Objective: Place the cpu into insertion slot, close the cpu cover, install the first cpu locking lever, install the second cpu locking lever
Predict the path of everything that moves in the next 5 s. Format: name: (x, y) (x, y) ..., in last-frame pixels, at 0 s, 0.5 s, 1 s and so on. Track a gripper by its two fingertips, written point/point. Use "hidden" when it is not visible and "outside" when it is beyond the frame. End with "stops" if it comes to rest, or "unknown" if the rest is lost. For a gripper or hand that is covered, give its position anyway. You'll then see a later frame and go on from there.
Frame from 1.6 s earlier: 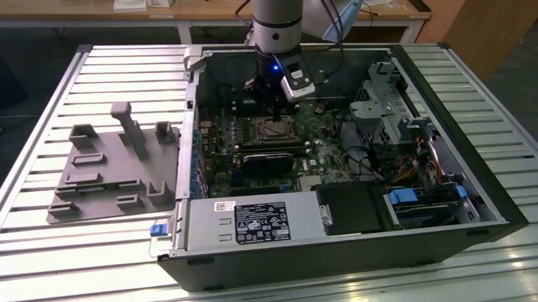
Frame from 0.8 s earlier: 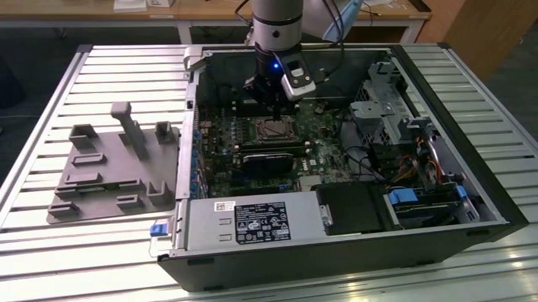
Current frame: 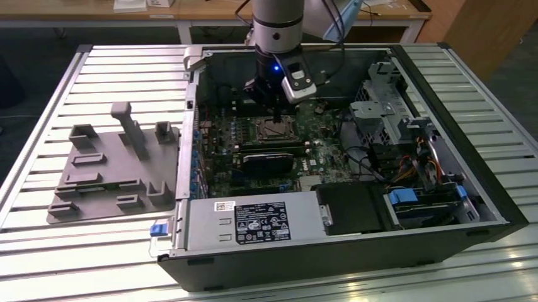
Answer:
gripper: (278, 123)/(278, 123) (278, 125)/(278, 125) (278, 126)/(278, 126) (279, 128)/(278, 128) (279, 129)/(279, 129) (279, 130)/(279, 130) (279, 132)/(279, 132) (280, 134)/(280, 134) stops

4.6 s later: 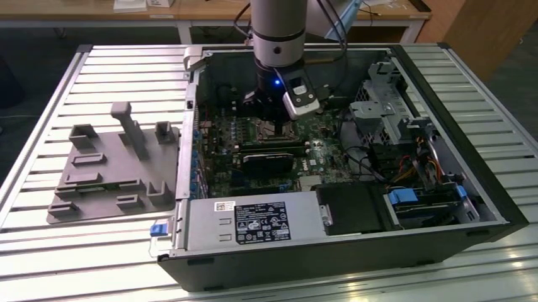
gripper: (279, 135)/(279, 135) (276, 135)/(275, 135) (275, 136)/(275, 136) (275, 135)/(275, 135) (274, 136)/(274, 136) (272, 138)/(271, 138) (271, 140)/(271, 140) (269, 141)/(269, 141) stops

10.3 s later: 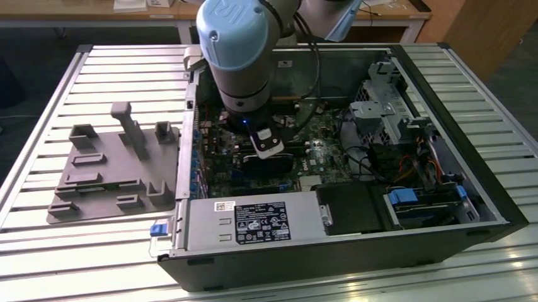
gripper: (257, 142)/(257, 142) (257, 142)/(257, 142) (257, 142)/(257, 142) (257, 140)/(257, 140) (257, 139)/(257, 139) (257, 138)/(257, 138) (257, 137)/(257, 137) (258, 137)/(258, 137) (263, 137)/(263, 137) (269, 136)/(269, 136) (275, 136)/(275, 136)

